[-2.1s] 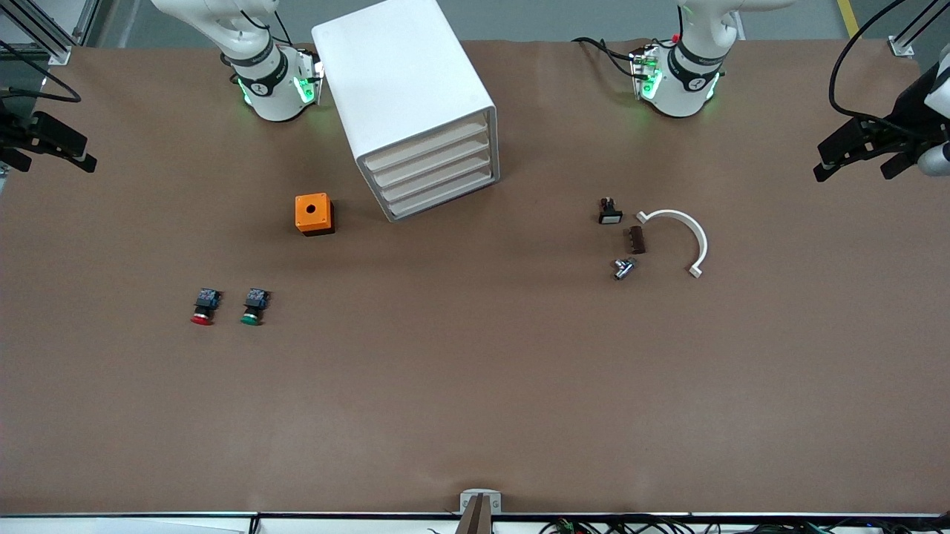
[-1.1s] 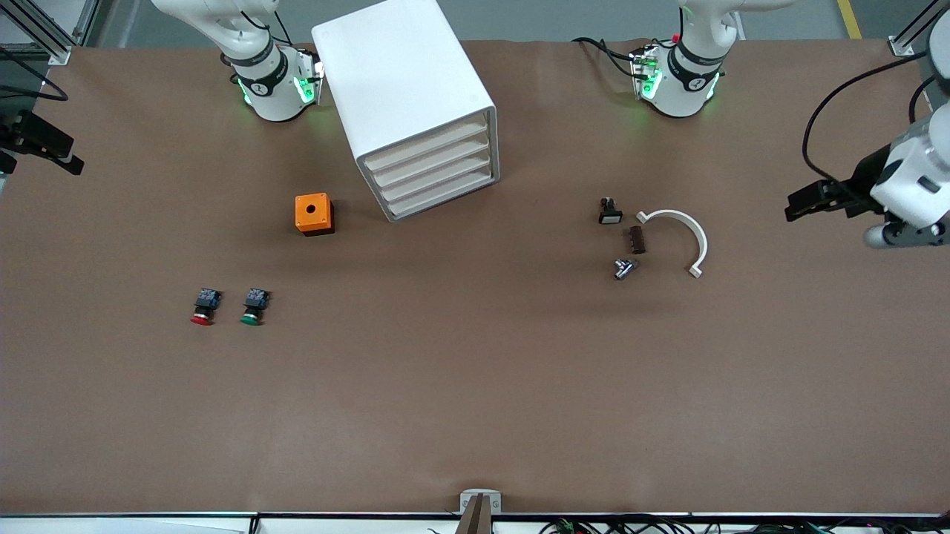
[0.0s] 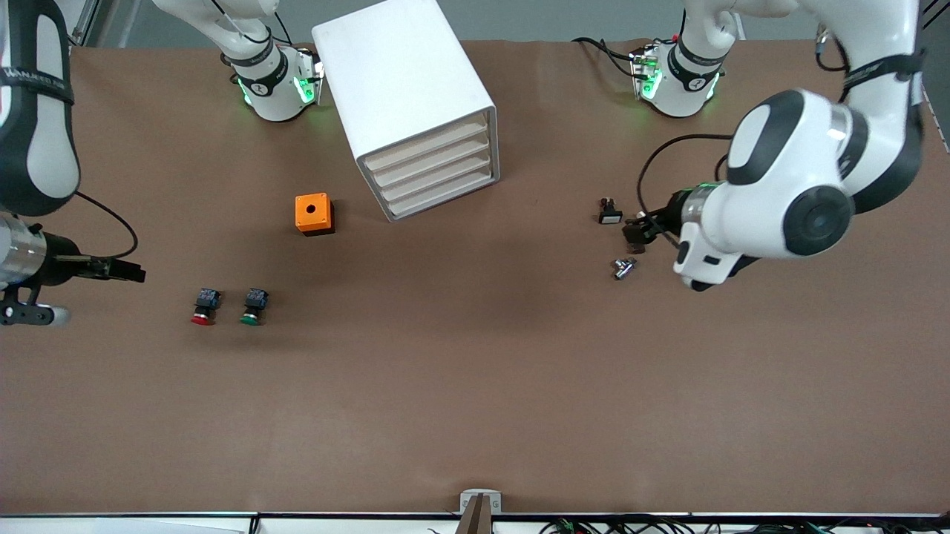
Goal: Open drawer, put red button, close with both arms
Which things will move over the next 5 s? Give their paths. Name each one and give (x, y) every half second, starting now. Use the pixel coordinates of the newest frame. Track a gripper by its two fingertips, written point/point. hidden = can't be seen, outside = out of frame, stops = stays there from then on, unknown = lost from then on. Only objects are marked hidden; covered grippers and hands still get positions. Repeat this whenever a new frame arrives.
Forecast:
red push button: (205, 306) (205, 306) (205, 306) (205, 306) (205, 306) (205, 306) (203, 306) (201, 307) (191, 306) (240, 279) (334, 235)
white cabinet drawer: (413, 116) (413, 116) (413, 116) (413, 116) (413, 116) (413, 116) (415, 122) (420, 132) (429, 155) (437, 173) (439, 178)
robot's left gripper: (626, 225)/(668, 200) (545, 222)/(576, 188) (501, 214)/(514, 176) (475, 194)/(481, 161) (465, 176)/(467, 156) (459, 154)/(460, 138) (455, 139)/(456, 132) (458, 142)/(458, 139) (477, 175)/(477, 170) (495, 199)/(495, 194) (497, 208)/(498, 196)
robot's right gripper: (94, 273)/(142, 278) (129, 295)/(171, 301) (162, 294)/(200, 300) (177, 292)/(213, 299) (186, 290)/(221, 298) (190, 291)/(224, 299) (196, 294)/(223, 300) (203, 295)/(218, 299) (190, 291)/(206, 296) (251, 262)/(266, 272) (356, 213)/(370, 225)

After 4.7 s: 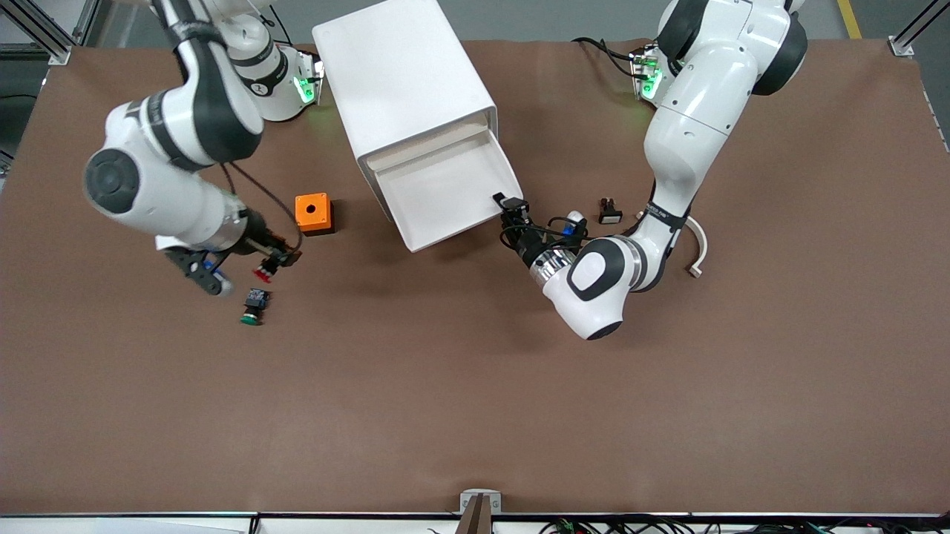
red push button: (270, 264) (374, 217) (407, 202) (431, 198) (447, 194) (452, 192) (453, 194) (453, 194) (453, 194) (449, 189) (447, 185)
robot's left gripper: (495, 200)/(495, 195) (498, 217)/(502, 196) (499, 244)/(519, 208) (514, 271)/(542, 236) (511, 294)/(543, 265) (507, 302)/(542, 277) (510, 298)/(545, 273) (498, 286)/(534, 263) (477, 264)/(514, 244) (461, 247)/(499, 229) (446, 227)/(484, 213)
robot's right gripper: (284, 243)/(298, 255) (387, 200)/(400, 213) (417, 187)/(429, 201) (450, 185)/(461, 198) (458, 182)/(468, 195) (461, 179)/(472, 193) (438, 179)/(465, 208) (369, 194)/(404, 223) (269, 208)/(312, 232) (169, 217)/(219, 230) (80, 218)/(135, 218)

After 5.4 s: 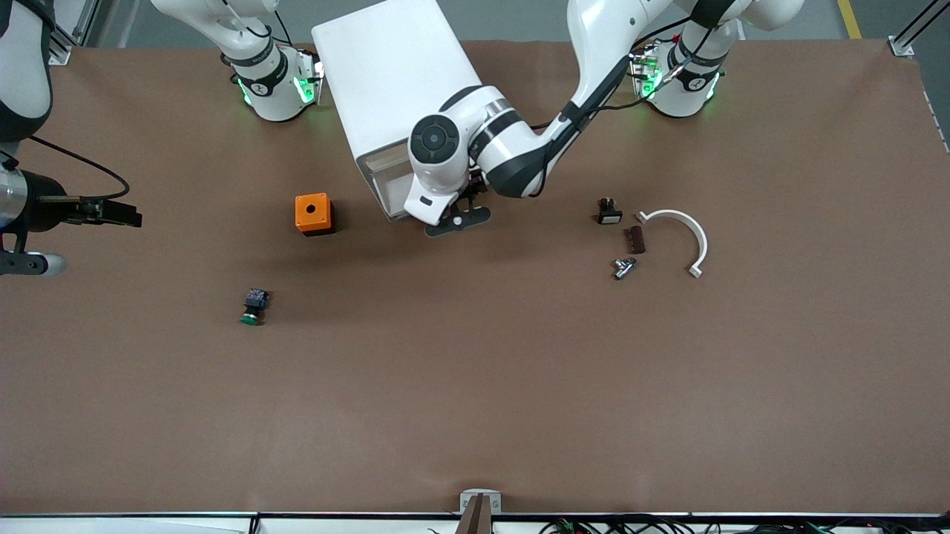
white cabinet drawer: (420, 135) (415, 121) stops
robot's left gripper: (431, 207)/(470, 196) (417, 186)/(456, 176) (414, 179)/(452, 169) (417, 188)/(456, 176) (446, 233)/(485, 215) (489, 272)/(526, 247) (523, 289)/(561, 263) (616, 245)/(664, 227) (706, 209)/(757, 200) (767, 198)/(819, 195) (802, 202)/(860, 200)
robot's right gripper: (83, 218)/(138, 220) (86, 218)/(141, 220) (61, 220)/(120, 220) (61, 208)/(119, 208) (44, 186)/(104, 186) (51, 183)/(109, 183) (49, 170)/(107, 170) (40, 163)/(100, 162) (36, 166)/(97, 164) (42, 160)/(103, 158) (38, 156)/(99, 153)

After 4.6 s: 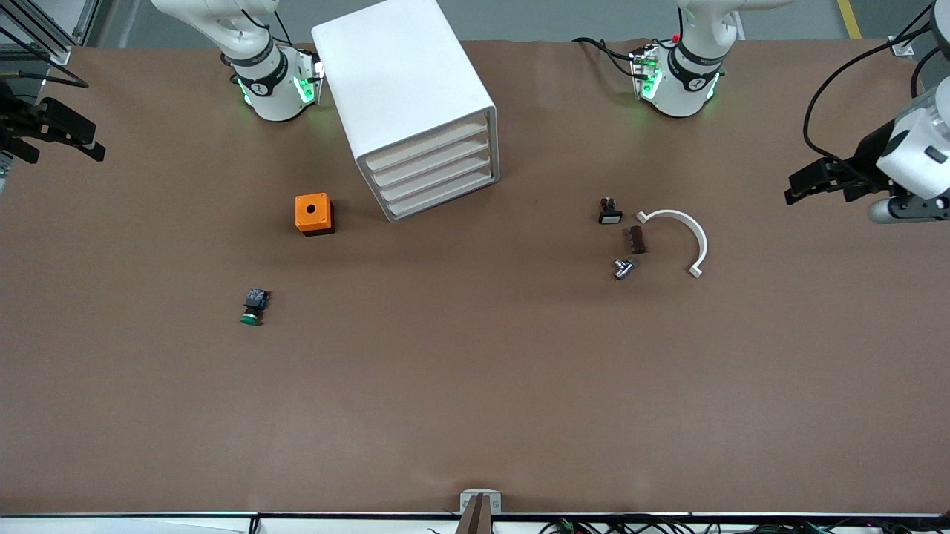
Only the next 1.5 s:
robot's left gripper: (785, 200)/(839, 198) (804, 202)/(862, 200) (809, 203)/(868, 200) (799, 202)/(858, 199)

